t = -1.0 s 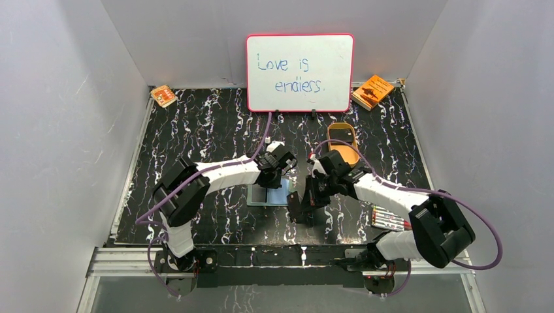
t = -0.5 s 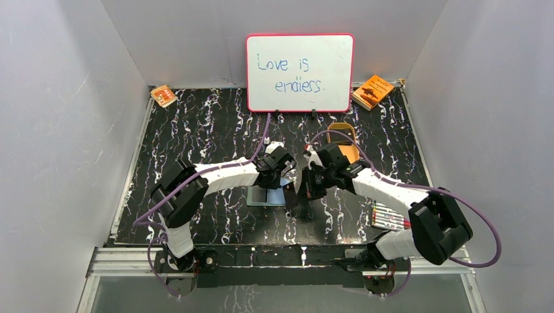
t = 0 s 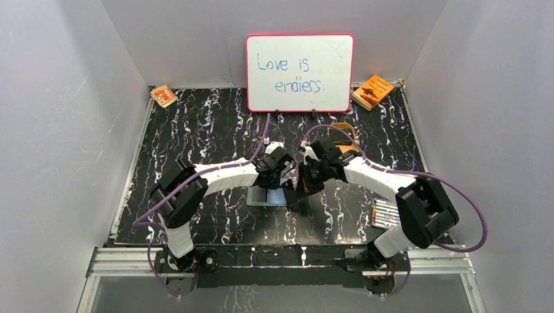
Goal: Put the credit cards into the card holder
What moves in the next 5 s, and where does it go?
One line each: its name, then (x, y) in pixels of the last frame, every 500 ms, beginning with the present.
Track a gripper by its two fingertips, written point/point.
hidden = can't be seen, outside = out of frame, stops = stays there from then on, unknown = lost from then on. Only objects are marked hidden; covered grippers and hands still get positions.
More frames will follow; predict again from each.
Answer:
black credit card: (290, 193) (290, 190) (289, 191) (287, 193) (286, 194) (280, 196) (271, 197) (271, 190) (271, 191) (272, 194) (270, 196)
robot's left gripper: (269, 185)/(271, 185) (269, 185)/(271, 185) (269, 185)/(271, 185) (269, 185)/(271, 185) (263, 186)/(270, 187) (257, 186)/(269, 188) (248, 174)/(266, 175) (239, 186)/(257, 186) (224, 193)/(241, 187) (226, 196)/(242, 189) (228, 197)/(243, 191)
robot's right gripper: (295, 197)/(295, 197) (295, 194)/(295, 194) (295, 197)/(295, 197) (292, 197)/(292, 197) (289, 198)/(289, 198) (287, 198)/(287, 198) (281, 201)/(281, 201) (275, 203)/(275, 203) (280, 192)/(280, 192) (276, 195)/(276, 195) (276, 199)/(276, 199)

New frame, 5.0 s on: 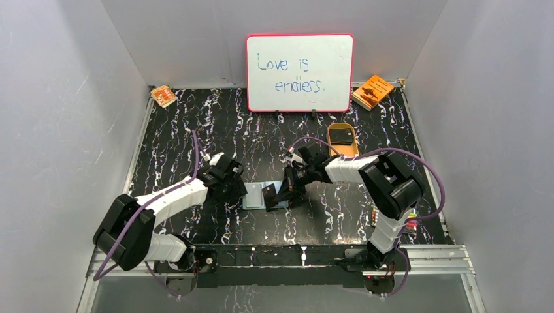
black credit card: (270, 196) (269, 196) (268, 197) (266, 196) (263, 195) (261, 194) (260, 195) (259, 195) stops
robot's left gripper: (229, 199)/(243, 193) (232, 197)/(244, 192) (236, 195)/(244, 192) (237, 194)/(245, 191) (237, 194)/(245, 191) (237, 195)/(245, 191) (230, 196)/(240, 192) (228, 201)/(232, 199) (237, 198)/(238, 197) stops
robot's right gripper: (276, 200)/(276, 200) (273, 200)/(273, 200) (274, 202)/(274, 202) (271, 199)/(271, 199) (268, 198)/(268, 198) (266, 200)/(266, 200) (266, 200)/(266, 200) (265, 200)/(265, 200) (264, 200)/(264, 200) (261, 201)/(261, 201) (258, 198)/(263, 201)

